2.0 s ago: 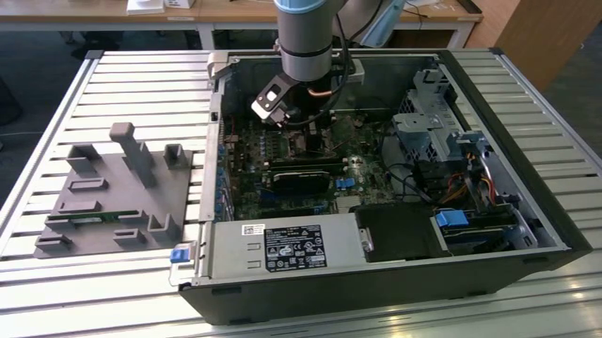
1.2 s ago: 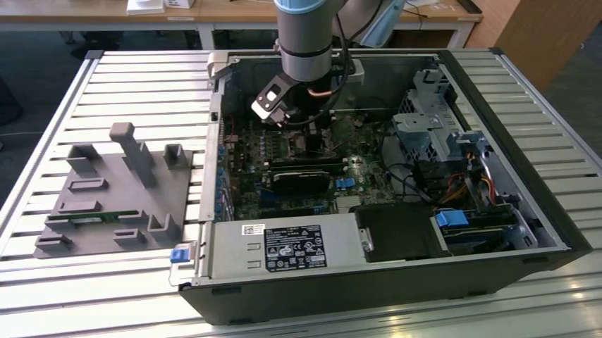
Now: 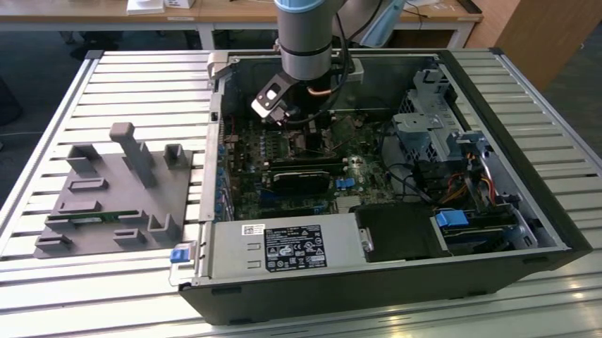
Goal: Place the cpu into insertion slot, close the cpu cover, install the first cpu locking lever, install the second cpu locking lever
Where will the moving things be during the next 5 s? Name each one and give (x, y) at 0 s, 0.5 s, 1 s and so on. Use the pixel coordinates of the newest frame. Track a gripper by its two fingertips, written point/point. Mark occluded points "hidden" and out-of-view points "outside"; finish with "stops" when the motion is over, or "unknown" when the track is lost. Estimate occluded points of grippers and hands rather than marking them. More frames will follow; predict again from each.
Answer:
gripper: (311, 157)/(308, 138) (311, 156)/(308, 137) (311, 154)/(308, 136) (311, 154)/(308, 135) (311, 151)/(308, 135) (309, 148)/(308, 139) stops

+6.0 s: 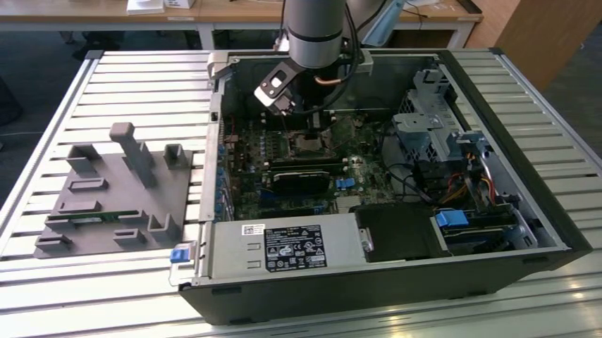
gripper: (310, 142)/(310, 142) (310, 142)/(310, 142) (310, 140)/(310, 140) (311, 138)/(311, 138) (311, 135)/(311, 135) (311, 133)/(311, 133) (311, 131)/(311, 130) (313, 130)/(313, 130) (318, 130)/(318, 130) (320, 128)/(319, 128) (324, 127)/(324, 127)

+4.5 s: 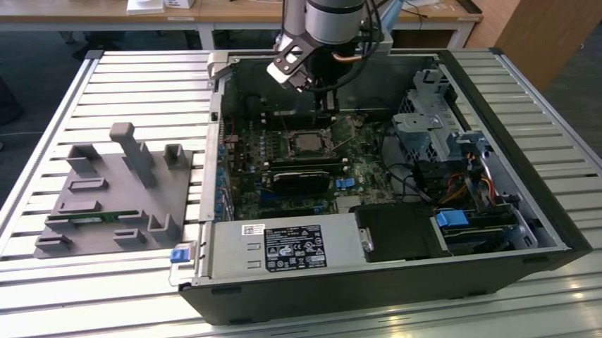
gripper: (320, 128)/(319, 128) (324, 127)/(324, 127) (331, 126)/(331, 126) (332, 124)/(332, 124) (334, 123)/(334, 123) (339, 123)/(339, 123) (344, 123)/(344, 123) (348, 123)/(348, 123) (352, 123)/(352, 123) (358, 123)/(358, 123) (360, 124)/(360, 124)

